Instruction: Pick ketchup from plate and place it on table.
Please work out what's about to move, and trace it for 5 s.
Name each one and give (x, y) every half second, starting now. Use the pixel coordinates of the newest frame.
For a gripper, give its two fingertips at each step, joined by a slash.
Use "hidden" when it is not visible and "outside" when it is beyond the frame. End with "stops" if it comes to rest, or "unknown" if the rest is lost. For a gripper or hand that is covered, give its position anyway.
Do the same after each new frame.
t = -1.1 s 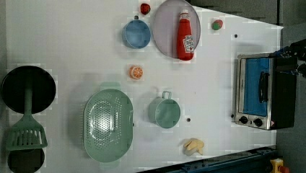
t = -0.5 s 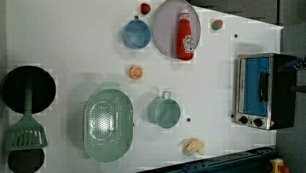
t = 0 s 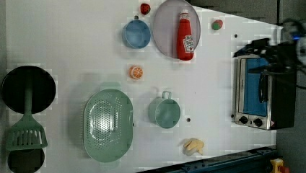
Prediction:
red ketchup bottle: (185, 37) (185, 37) (185, 37) (185, 36) (187, 31) (189, 30) (211, 31) (249, 29) (262, 53) (223, 80) (208, 90)
black robot gripper: (233, 56)/(248, 71) (202, 54)/(217, 61) (190, 46)/(202, 50) (179, 41)/(189, 43) (175, 37)/(184, 38) (178, 36)/(186, 36) (199, 36)/(207, 37) (234, 31)/(242, 35) (247, 56)/(256, 59) (211, 84)/(220, 86) (196, 92)/(204, 94)

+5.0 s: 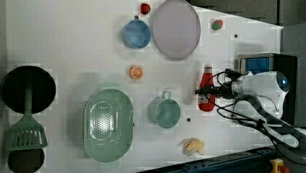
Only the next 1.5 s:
red ketchup bottle: (207, 90) (198, 91) stops
black robot gripper: (195, 92)/(203, 95) (204, 75)/(217, 83) (238, 50)/(253, 64) (269, 43)/(283, 61)

